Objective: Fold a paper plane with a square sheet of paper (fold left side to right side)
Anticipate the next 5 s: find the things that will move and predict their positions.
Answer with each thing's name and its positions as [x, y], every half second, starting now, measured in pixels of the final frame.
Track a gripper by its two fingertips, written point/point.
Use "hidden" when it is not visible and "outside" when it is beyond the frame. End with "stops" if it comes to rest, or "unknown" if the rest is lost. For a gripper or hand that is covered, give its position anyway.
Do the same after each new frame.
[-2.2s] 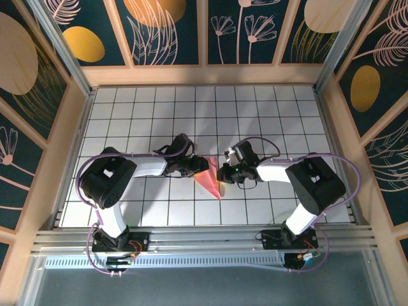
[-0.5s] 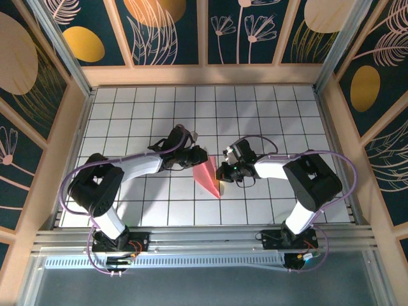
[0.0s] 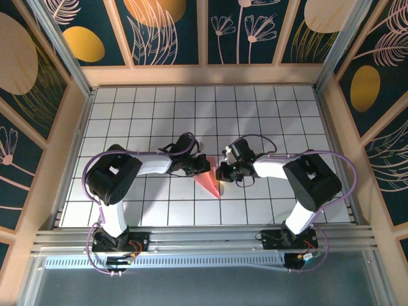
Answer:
robot's right gripper: [216, 179]/[217, 179] [217, 179]/[217, 179] [216, 179]/[216, 179] [216, 175]/[219, 175] [216, 179]/[217, 179] [213, 190]/[213, 190] [215, 194]/[215, 194] stops

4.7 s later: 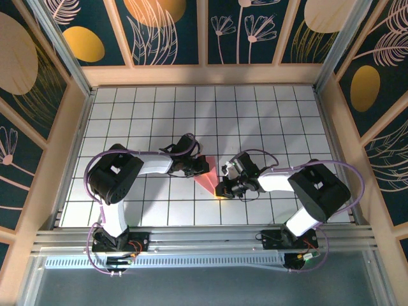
robot's left gripper: [208, 171]/[208, 171] [208, 171]/[208, 171] [208, 171]/[208, 171] [208, 171]/[208, 171] [208, 171]/[208, 171] [208, 163]/[208, 163] [216, 174]/[216, 174] [214, 177]/[214, 177] [213, 177]/[213, 177] [206, 169]/[206, 169] [197, 156]/[197, 156]
robot's right gripper: [215, 196]/[215, 196] [216, 199]/[217, 199] [219, 200]/[220, 201] [213, 187]/[214, 187] stops

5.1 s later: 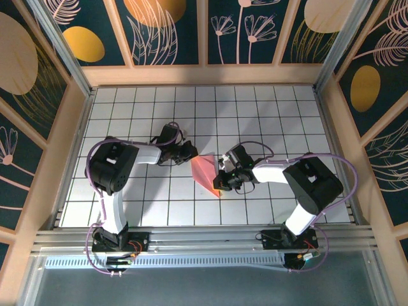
robot's left gripper: [196, 155]/[197, 155] [187, 149]/[187, 149] [209, 167]/[209, 167] stops
robot's right gripper: [214, 189]/[215, 189] [214, 189]/[214, 189] [214, 189]/[214, 189] [214, 189]/[214, 189] [212, 186]/[212, 186] [208, 180]/[208, 180] [207, 180]/[207, 180] [208, 184]/[208, 184] [211, 191]/[211, 191] [216, 200]/[216, 200] [224, 198]/[226, 198]

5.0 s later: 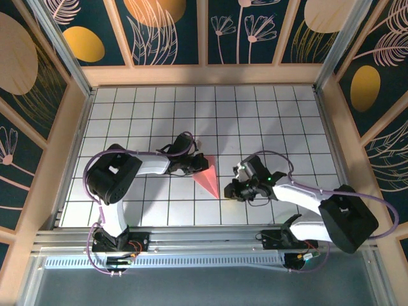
pink folded paper: [205, 172] [205, 172] [205, 172] [205, 172] [207, 164] [213, 144] [212, 140] [209, 142] [206, 143] [203, 140] [202, 137]
robot's left gripper: [207, 168]/[208, 167] [196, 150]/[200, 149] [183, 156]/[189, 154] [181, 155]/[189, 151] [170, 147]/[181, 142] [166, 143]/[177, 139] [195, 140]/[202, 139] [202, 141]/[205, 141] [203, 140]/[204, 140] [201, 137]/[201, 137] [201, 134]/[201, 134]
robot's right gripper: [224, 197]/[226, 198] [216, 173]/[222, 174] [210, 169]/[216, 170] [210, 168]/[212, 168] [211, 162]/[211, 162] [222, 137]/[222, 137] [217, 140]/[217, 140] [213, 141]/[213, 141] [212, 140]/[212, 140] [221, 137]/[223, 137] [218, 149]/[222, 149]

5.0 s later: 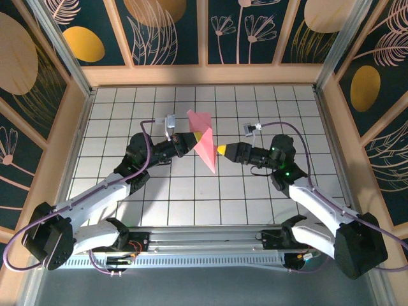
pink folded paper: [202, 137] [202, 136] [203, 138] [203, 139] [204, 136] [218, 160] [224, 166] stops
robot's left gripper: [201, 134]/[201, 134] [201, 134]/[201, 134] [202, 135]/[202, 135] [198, 135]/[201, 134] [167, 133]/[172, 131] [140, 139]/[146, 136] [142, 140]/[149, 137] [144, 141]/[151, 138] [161, 147]/[169, 144] [185, 158]/[191, 154] [202, 160]/[208, 156]
robot's right gripper: [219, 149]/[222, 149] [210, 148]/[212, 149] [210, 143]/[211, 143] [211, 143]/[211, 143] [209, 140]/[209, 140] [219, 157]/[219, 157] [225, 167]/[225, 167] [215, 174]/[221, 170] [211, 165]/[223, 162] [233, 154]/[247, 156] [250, 154]/[259, 162]

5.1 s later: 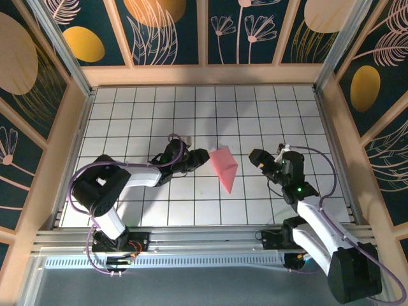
pink folded paper: [224, 168] [224, 168] [224, 168] [222, 167] [218, 165] [217, 165] [217, 168] [216, 173] [217, 178] stops
robot's left gripper: [203, 160]/[209, 156] [208, 164]/[214, 161] [212, 163]/[215, 161] [214, 161]/[214, 161] [206, 159]/[206, 159] [209, 159]/[209, 159] [207, 161]/[207, 161] [206, 165]/[206, 165] [197, 172]/[202, 171] [200, 172]/[206, 173] [221, 186]/[228, 192]
robot's right gripper: [251, 154]/[260, 162] [252, 152]/[260, 161] [252, 152]/[261, 161] [249, 155]/[257, 162] [237, 163]/[245, 168] [221, 170]/[228, 171] [221, 164]/[226, 163] [222, 159]/[225, 158] [226, 163]/[226, 163] [229, 162]/[229, 162] [230, 163]/[230, 163]

